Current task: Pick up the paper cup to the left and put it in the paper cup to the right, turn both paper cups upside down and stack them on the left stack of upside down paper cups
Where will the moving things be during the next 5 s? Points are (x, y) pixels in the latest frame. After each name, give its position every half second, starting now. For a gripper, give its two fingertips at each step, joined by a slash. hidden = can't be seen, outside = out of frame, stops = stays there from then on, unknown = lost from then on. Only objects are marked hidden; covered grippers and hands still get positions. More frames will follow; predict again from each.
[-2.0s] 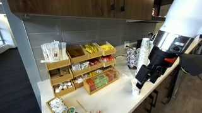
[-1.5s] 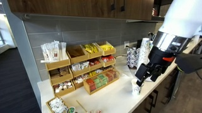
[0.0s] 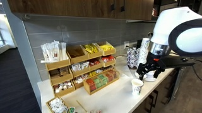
patterned paper cup: (137, 87) (137, 87) (137, 87) (137, 87) (137, 86) (137, 85) (139, 81) (141, 75) (142, 69) (142, 68) (142, 71)
gripper: (154, 77)/(141, 79) (151, 81)/(139, 82) (148, 82)/(136, 81) (149, 84)/(137, 82) (145, 86)/(140, 84) (142, 83)/(141, 83) (148, 77)/(147, 77) (149, 72)/(148, 72) (149, 67)/(148, 67) (148, 66)/(148, 66) (148, 69)/(147, 69)

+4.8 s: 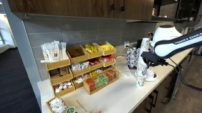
patterned paper cup: (142, 69) (142, 74) (141, 79) (140, 79) (139, 79) (137, 80) (133, 81) (131, 82) stops
patterned paper cup: (141, 80) (141, 80) (141, 80) (140, 80) (140, 80) (138, 81) (134, 82) (132, 83) stops
gripper: (148, 68)/(148, 68) (147, 71)/(145, 70) (150, 72)/(142, 70) (152, 76)/(141, 72) (148, 79)/(137, 76) (143, 80)/(132, 77) (140, 81)/(129, 78) (138, 82)/(128, 79) (136, 83)/(126, 78) (136, 81)/(127, 77) (136, 83)/(128, 78)

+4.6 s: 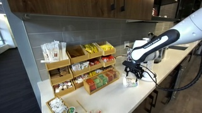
patterned paper cup: (130, 82) (130, 82) (130, 83) (130, 83) (129, 83) (130, 81) (134, 77) (137, 73) (141, 67) (145, 57) (146, 51)
patterned paper cup: (131, 82) (131, 82) (131, 83) (131, 83) (130, 83) (131, 81) (135, 77) (138, 72) (142, 66) (145, 56) (146, 50)
gripper: (136, 81)/(127, 77) (136, 82)/(128, 77) (137, 83)/(130, 78) (138, 85)/(132, 79) (137, 85)/(132, 81) (137, 83)/(133, 79) (144, 73)/(138, 70) (147, 69)/(141, 65) (147, 65)/(141, 62) (150, 53)/(143, 51) (150, 47)/(144, 46)

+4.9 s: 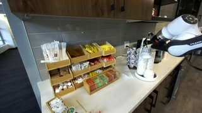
patterned paper cup: (146, 52) (147, 44) (147, 37) (149, 32) (150, 28) (149, 30) (148, 32) (146, 38) (145, 43) stops
patterned paper cup: (146, 51) (147, 43) (147, 36) (149, 31) (151, 27) (149, 29) (148, 31) (147, 37) (145, 42) stops
gripper: (150, 47)/(144, 46) (148, 42)/(142, 42) (149, 32)/(144, 33) (157, 21)/(151, 22) (154, 23)/(148, 24) (154, 25)/(147, 27) (152, 27)/(146, 28) (150, 29)/(144, 30) (151, 30)/(143, 32) (152, 27)/(143, 29) (154, 22)/(146, 25)

